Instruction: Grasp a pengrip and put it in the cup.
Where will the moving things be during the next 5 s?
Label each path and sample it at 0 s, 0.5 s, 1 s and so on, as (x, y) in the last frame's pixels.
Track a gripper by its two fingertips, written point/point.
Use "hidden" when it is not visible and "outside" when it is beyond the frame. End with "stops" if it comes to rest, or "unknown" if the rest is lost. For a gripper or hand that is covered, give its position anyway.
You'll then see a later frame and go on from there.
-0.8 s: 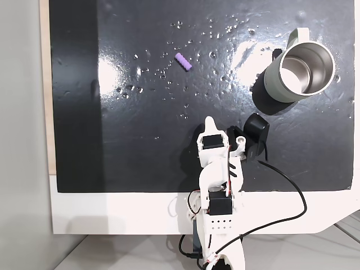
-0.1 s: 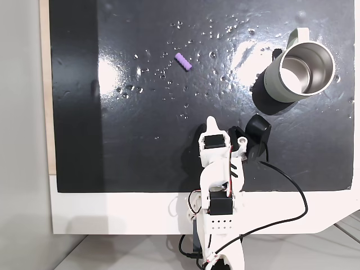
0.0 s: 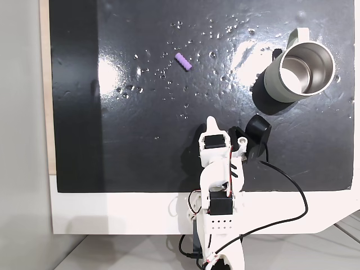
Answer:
gripper: (216, 119)/(216, 119) (211, 104)/(211, 104) (211, 87)/(211, 87) (198, 78)/(198, 78) (197, 74)/(198, 74) (191, 67)/(199, 57) (184, 65)/(192, 53) (184, 65)/(188, 59) (186, 70)/(187, 69) (220, 67)/(220, 66) (277, 74)/(277, 74)

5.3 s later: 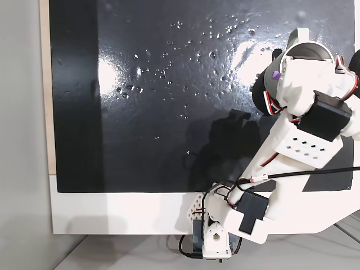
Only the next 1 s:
purple pen grip: (286, 78) (307, 73) (300, 70)
gripper: (289, 79)/(289, 78) (317, 73)/(317, 73) (321, 67)/(322, 62)

